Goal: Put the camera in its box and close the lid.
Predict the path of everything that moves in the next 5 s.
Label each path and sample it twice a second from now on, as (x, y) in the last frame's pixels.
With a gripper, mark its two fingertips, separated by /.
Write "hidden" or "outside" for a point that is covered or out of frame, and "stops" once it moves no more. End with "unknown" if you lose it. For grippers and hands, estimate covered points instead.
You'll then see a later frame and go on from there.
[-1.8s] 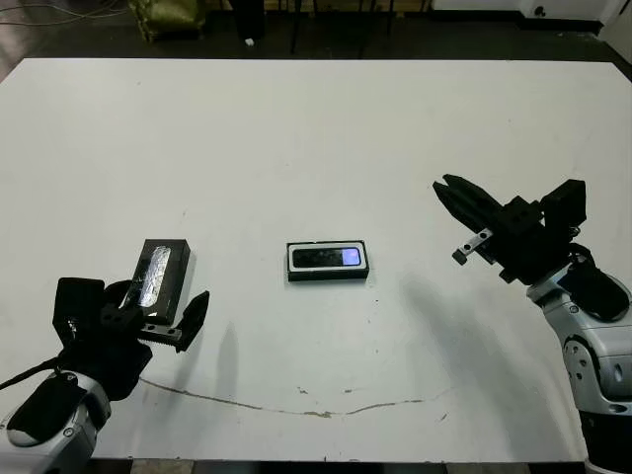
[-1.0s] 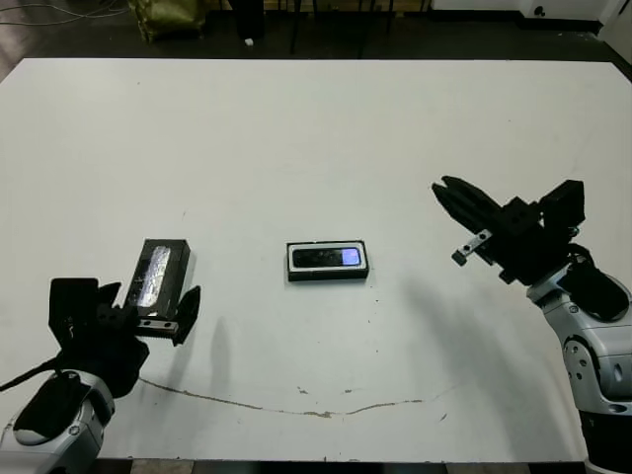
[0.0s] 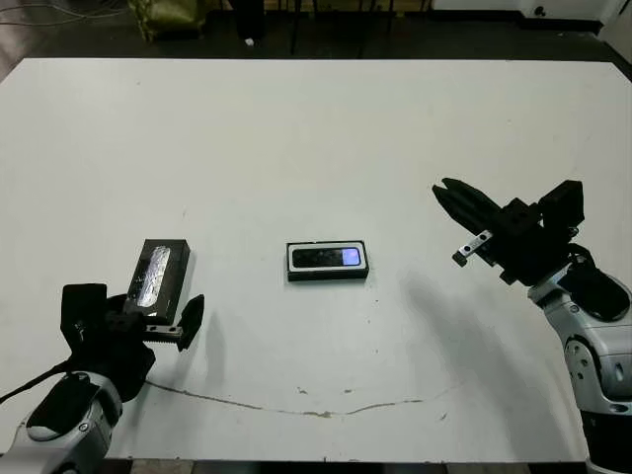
black box lid: (156, 281) (156, 281) (154, 280) (133, 269) (152, 269) (172, 222) (231, 164) (273, 209) (278, 226) (285, 232) (296, 237)
left gripper: (128, 295)/(202, 294) (124, 299)/(197, 295) (112, 301)/(177, 293) (105, 298)/(157, 285) (119, 295)/(172, 287) (131, 242)/(184, 249) (182, 166)/(229, 203) (237, 197)/(261, 238) (241, 213)/(265, 254) (249, 221)/(271, 259) (261, 226)/(280, 264)

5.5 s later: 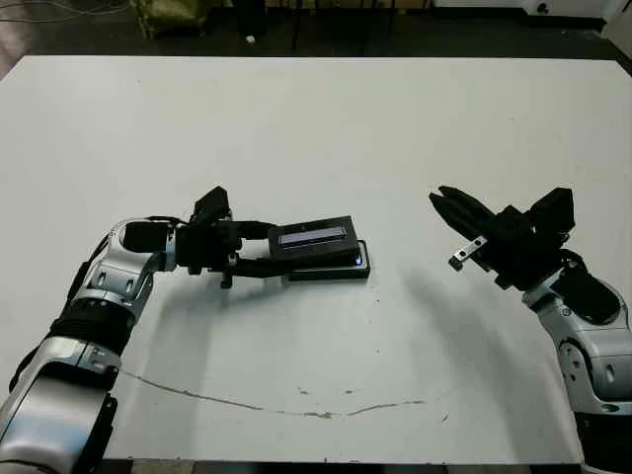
black box lid: (314, 242) (315, 244) (312, 248) (310, 247) (317, 251) (323, 253) (327, 255) (331, 256) stops
left gripper: (280, 228)/(293, 267) (281, 230)/(294, 269) (277, 237)/(290, 275) (275, 237)/(290, 275) (283, 239)/(295, 278) (288, 238)/(300, 278) (293, 239)/(305, 280) (297, 240)/(309, 281) (308, 240)/(316, 288) (323, 239)/(324, 300) (338, 237)/(332, 311)

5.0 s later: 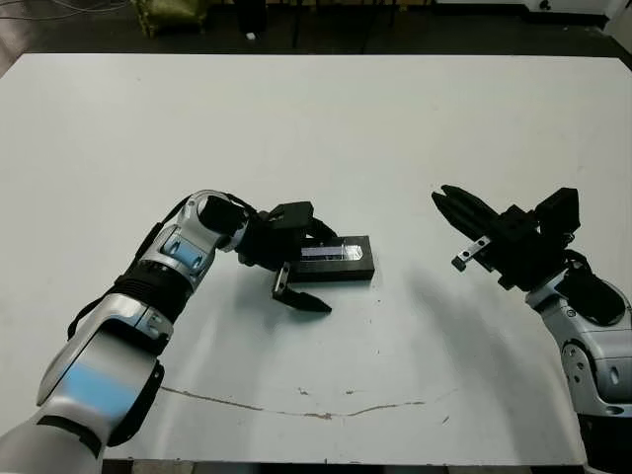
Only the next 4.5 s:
left gripper: (338, 237)/(332, 311) (338, 230)/(335, 304) (338, 213)/(337, 287) (337, 198)/(327, 276) (265, 161)/(303, 185) (324, 215)/(332, 219) (328, 230)/(336, 235) (299, 222)/(307, 226) (227, 199)/(236, 202) (155, 177)/(165, 178)
right gripper: (432, 194)/(441, 186) (432, 194)/(441, 187) (432, 194)/(441, 187) (432, 195)/(441, 187) (434, 193)/(444, 186) (459, 182)/(471, 175) (462, 181)/(473, 175) (460, 182)/(471, 176) (453, 184)/(465, 178) (447, 187)/(459, 180)

